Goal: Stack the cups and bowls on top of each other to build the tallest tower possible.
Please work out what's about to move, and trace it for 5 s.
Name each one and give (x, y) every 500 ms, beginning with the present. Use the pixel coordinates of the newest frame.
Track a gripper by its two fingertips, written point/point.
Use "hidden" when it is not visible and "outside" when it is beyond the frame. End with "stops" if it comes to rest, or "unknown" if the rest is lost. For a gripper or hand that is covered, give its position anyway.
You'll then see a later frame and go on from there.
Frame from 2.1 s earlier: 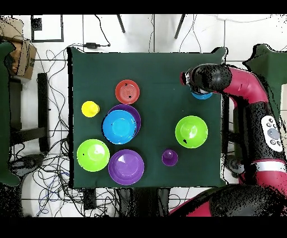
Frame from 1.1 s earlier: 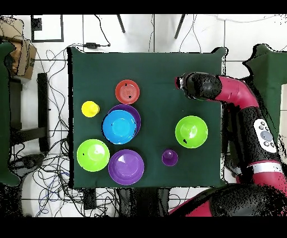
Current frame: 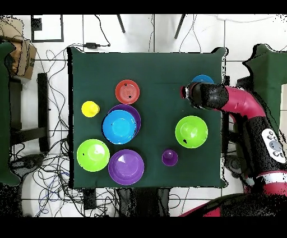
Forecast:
small blue bowl: (202, 87) (202, 87) (202, 87) (200, 87) (203, 85) (203, 83) (196, 87) (183, 83) (174, 86) (161, 105) (149, 117)
gripper: (184, 89)/(193, 88) (188, 88)/(197, 87) (186, 88)/(194, 87) (185, 88)/(192, 87) (190, 85)/(191, 84) (191, 83)/(192, 83) (184, 88)/(184, 88) (171, 87)/(171, 87) (163, 88)/(163, 88) (151, 105)/(151, 105) (138, 116)/(138, 116)

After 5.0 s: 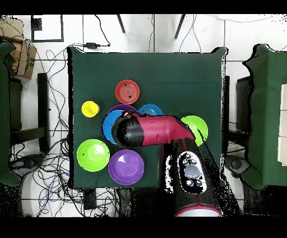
small blue bowl: (149, 117) (140, 124) (136, 126) (131, 131) (130, 129) (129, 120) hidden (121, 106) (122, 104) (123, 104) (124, 109)
gripper: (139, 115)/(139, 115) (130, 121)/(130, 121) (125, 123)/(125, 123) (121, 125)/(121, 125) (122, 125)/(122, 125) (121, 114)/(121, 114) (115, 106)/(115, 106) (112, 98)/(112, 98) (113, 99)/(113, 99) (114, 97)/(114, 97) (115, 103)/(115, 103)

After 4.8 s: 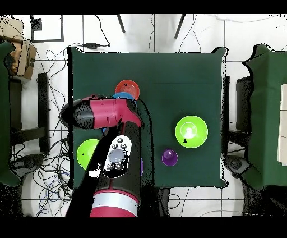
small blue bowl: (123, 106) (125, 113) (122, 116) (120, 117) (120, 117) (122, 117) (121, 121) (120, 125) stops
gripper: (114, 99)/(114, 99) (116, 107)/(116, 107) (115, 111)/(115, 111) (110, 112)/(110, 112) (110, 110)/(110, 110) (113, 110)/(113, 110) (114, 112)/(114, 112) (114, 119)/(114, 119) (110, 120)/(113, 121) (104, 118)/(113, 121) (105, 117)/(113, 120)

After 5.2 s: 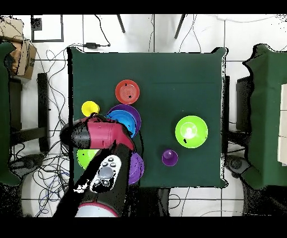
gripper: (108, 115)/(116, 119) (130, 102)/(138, 107) (140, 97)/(148, 102) (142, 104)/(151, 111) (146, 100)/(156, 107) (136, 106)/(146, 112) (124, 119)/(134, 124) (113, 132)/(122, 136) (115, 138)/(124, 141) (125, 140)/(134, 144) (139, 144)/(147, 148)

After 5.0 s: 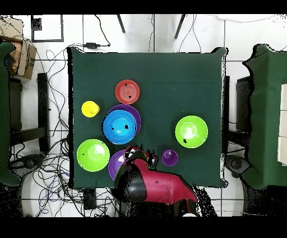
gripper: (137, 143)/(146, 147) (143, 147)/(151, 151) (140, 149)/(149, 152) (139, 152)/(148, 155) (140, 161)/(148, 163) (142, 166)/(150, 168) (140, 170)/(148, 172) (138, 173)/(146, 175) (138, 176)/(146, 178) (136, 178)/(144, 180) (135, 179)/(142, 181)

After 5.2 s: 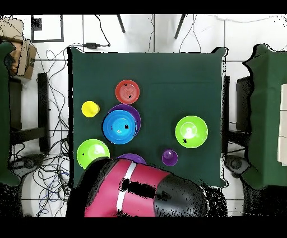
small blue bowl: (120, 127) (120, 127) (120, 127) (120, 127) (119, 125) (118, 120) (120, 116) (124, 115) (124, 116) (123, 115) (122, 115)
large blue bowl: (119, 127) (119, 127) (119, 127) (119, 127) (118, 125) (117, 120) (119, 115) (124, 114) (125, 114) (123, 114) (122, 114)
shallow purple bowl: (130, 171) (130, 176) hidden (125, 163) (126, 158) (124, 154) (124, 150) (125, 151) (126, 152) (126, 154) (128, 156)
gripper: (134, 179)/(142, 181) (137, 180)/(140, 180) (139, 174)/(140, 174) (142, 165)/(142, 165) (140, 160)/(140, 160) (139, 156)/(139, 156) (140, 155)/(140, 155) (140, 157)/(140, 157) (141, 159)/(141, 159) (143, 161)/(143, 161) (143, 166)/(143, 166)

